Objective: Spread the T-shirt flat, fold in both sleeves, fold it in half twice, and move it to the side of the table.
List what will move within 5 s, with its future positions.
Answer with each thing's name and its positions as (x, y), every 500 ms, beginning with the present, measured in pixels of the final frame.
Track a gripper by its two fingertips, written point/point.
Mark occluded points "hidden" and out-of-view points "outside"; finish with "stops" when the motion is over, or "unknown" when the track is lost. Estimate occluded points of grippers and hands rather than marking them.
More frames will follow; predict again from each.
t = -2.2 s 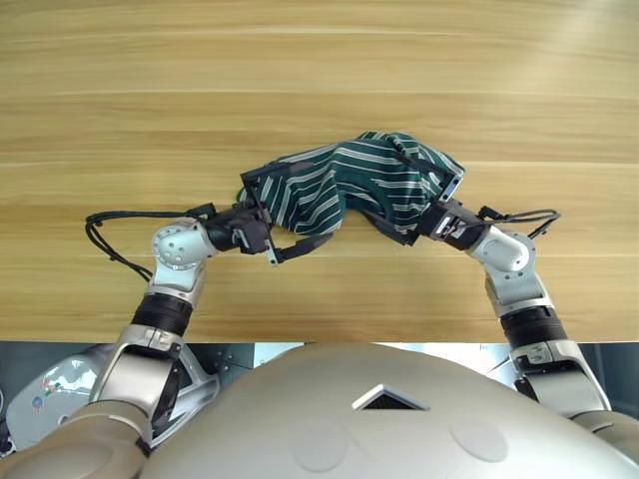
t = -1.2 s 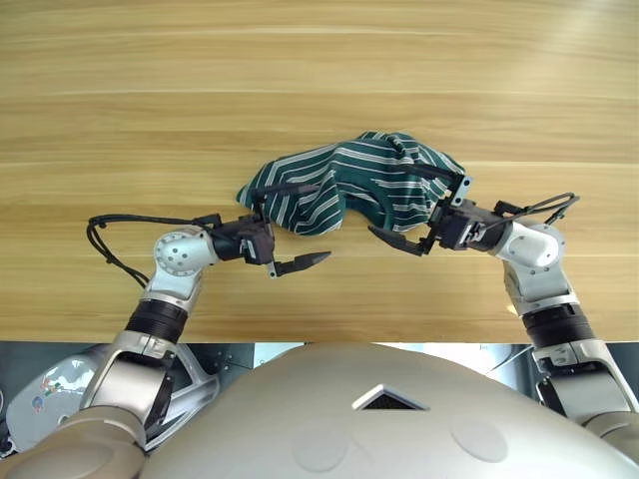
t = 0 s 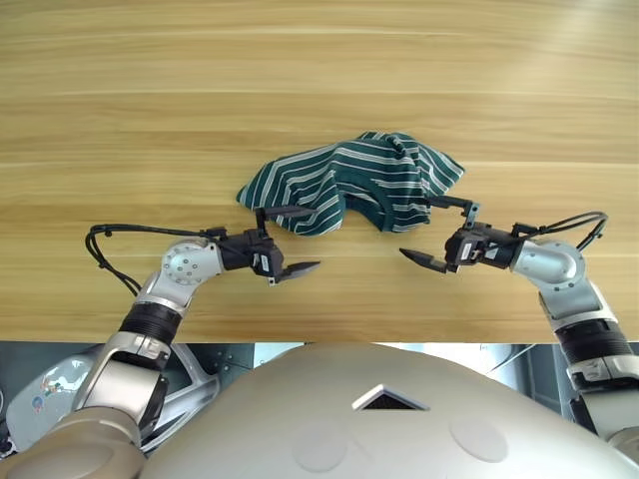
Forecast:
green striped T-shirt: (351, 182) (351, 182) (354, 166) (356, 150) (354, 187) (340, 169) (329, 64) (329, 126) (329, 187) (331, 206) (335, 215)
left gripper: (316, 211)/(321, 262) (312, 205)/(318, 231) (277, 156)/(283, 176) (243, 108)/(248, 121) (237, 144)/(239, 153) (258, 242)/(256, 250) outside outside (256, 267)/(253, 276) (233, 249)/(236, 272) (205, 226)/(214, 267)
right gripper: (422, 199)/(398, 249) (426, 198)/(416, 227) (464, 160)/(456, 181) (501, 122)/(495, 136) (499, 159)/(498, 167) (463, 247)/(466, 255) outside outside (429, 280)/(431, 286) (446, 272)/(447, 287) (466, 262)/(466, 288)

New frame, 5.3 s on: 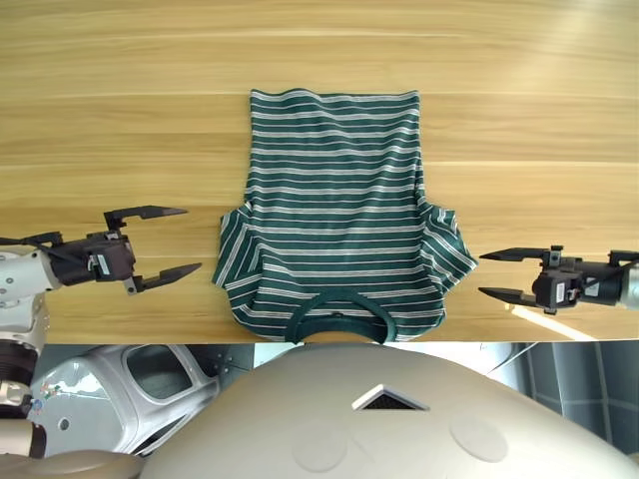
green striped T-shirt: (337, 220) (337, 220) (337, 220) (337, 218) (334, 209) stops
left gripper: (189, 212)/(202, 264) (240, 246)/(241, 269) (241, 255)/(240, 259) (234, 245)/(233, 249) (217, 228)/(216, 232) (209, 215)/(209, 219) (196, 207)/(196, 229) (183, 220)/(181, 246) (190, 213)/(188, 233) (192, 220)/(191, 229) (198, 220)/(197, 224)
right gripper: (478, 256)/(477, 288) (460, 262)/(457, 274) (453, 249)/(455, 253) (446, 243)/(447, 247) (455, 235)/(456, 240) (458, 242)/(459, 246) (463, 232)/(464, 236) (465, 222)/(466, 226) stops

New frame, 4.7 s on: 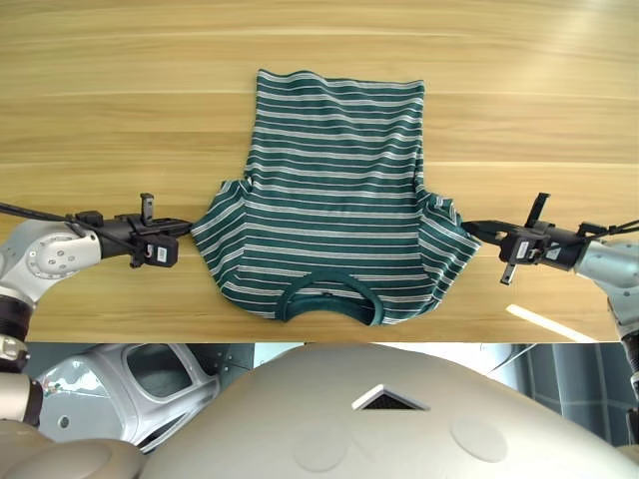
green striped T-shirt: (334, 205) (336, 205) (338, 204) (341, 203) (345, 202) (346, 202) stops
left gripper: (193, 224)/(192, 228) (202, 219)/(201, 223) (210, 206)/(209, 210) (241, 198)/(239, 203) (266, 197)/(264, 202) (285, 203)/(283, 207) (303, 209)/(301, 213) (309, 209)/(307, 213) (318, 215)/(316, 219) (327, 225)/(326, 229) (333, 206)/(329, 231)
right gripper: (460, 224)/(462, 228) (462, 223)/(464, 227) (460, 222)/(461, 226) (454, 222)/(455, 226) (451, 222)/(452, 226) (449, 222)/(450, 226) stops

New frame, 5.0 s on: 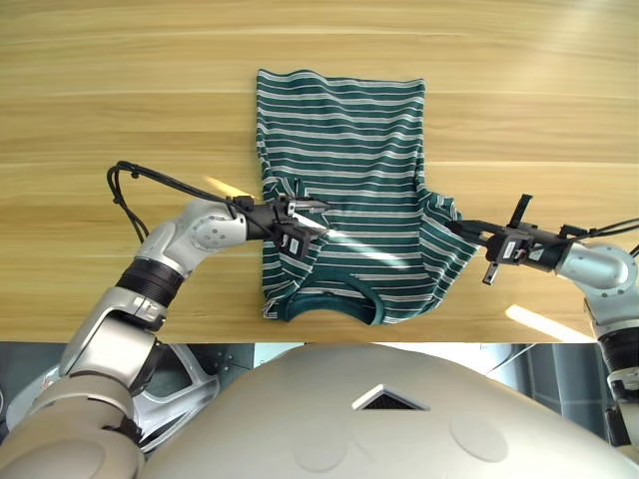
left gripper: (333, 206)/(329, 231) (340, 171)/(336, 219) (323, 144)/(329, 205) (308, 142)/(319, 203) (307, 143)/(317, 203) (305, 143)/(315, 203) (305, 143)/(315, 203) (308, 144)/(318, 203) (312, 143)/(322, 201) stops
right gripper: (445, 223)/(446, 227) (464, 201)/(460, 210) (497, 188)/(484, 214) (500, 221)/(487, 256) (487, 231)/(480, 253) (474, 241)/(472, 251) (465, 242)/(466, 248) (448, 230)/(450, 237) (419, 223)/(421, 230) (392, 225)/(394, 230) (381, 228)/(384, 237)

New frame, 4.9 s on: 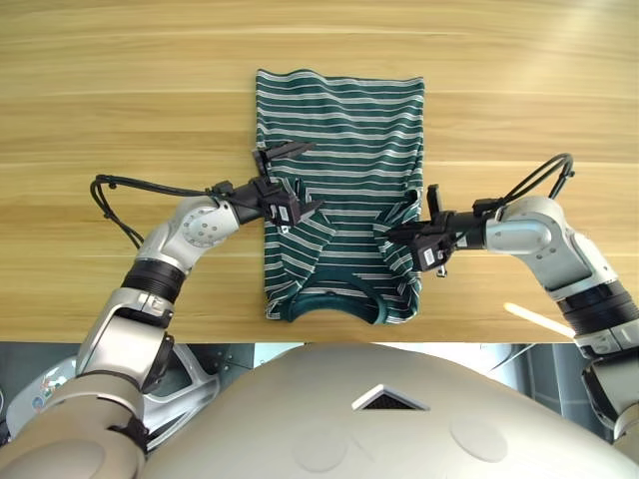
left gripper: (316, 145)/(324, 202) (319, 145)/(329, 203) (321, 145)/(330, 203) (323, 146)/(332, 203) (320, 145)/(329, 203) (317, 144)/(327, 202) (316, 140)/(327, 198) (308, 127)/(323, 189) (253, 63)/(294, 144) (266, 198)/(267, 258) (296, 255)/(281, 304)
right gripper: (384, 233)/(386, 237) (367, 210)/(374, 237) (400, 201)/(396, 246) (433, 193)/(417, 254) (438, 196)/(420, 257) (439, 186)/(419, 245) (428, 133)/(403, 193) (419, 127)/(395, 188) (453, 106)/(414, 176) (453, 208)/(442, 268) (433, 258)/(435, 310)

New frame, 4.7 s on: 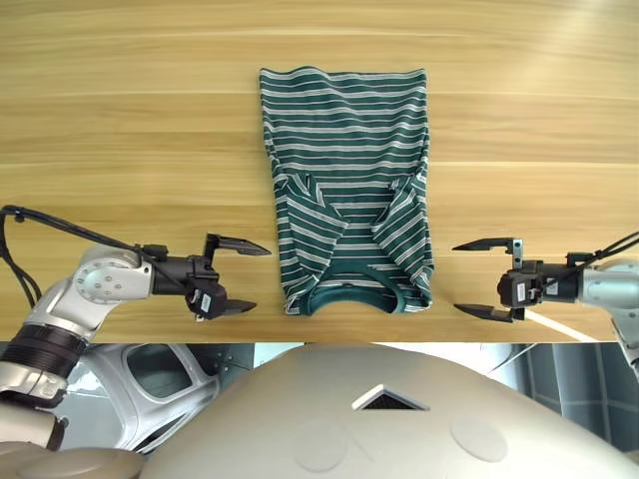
green striped T-shirt: (350, 190) (350, 191) (350, 190) (354, 196) (357, 203) (357, 213) (350, 223) (346, 209) (345, 183) (344, 156) (341, 151)
left gripper: (272, 252)/(257, 304) (313, 257)/(297, 304) (306, 282)/(299, 307) (302, 284)/(297, 302) (299, 286)/(295, 297) (286, 296)/(283, 305) (275, 299)/(272, 311) (276, 257)/(273, 268) (282, 189)/(279, 198) (289, 122)/(286, 128) (253, 83)/(250, 102)
right gripper: (452, 249)/(453, 304) (419, 264)/(422, 314) (416, 282)/(416, 303) (418, 293)/(419, 309) (421, 303)/(422, 314) (431, 306)/(433, 315) (436, 296)/(438, 305) (428, 248)/(431, 257) (418, 178)/(420, 186) (407, 108)/(409, 115) (425, 104)/(416, 112)

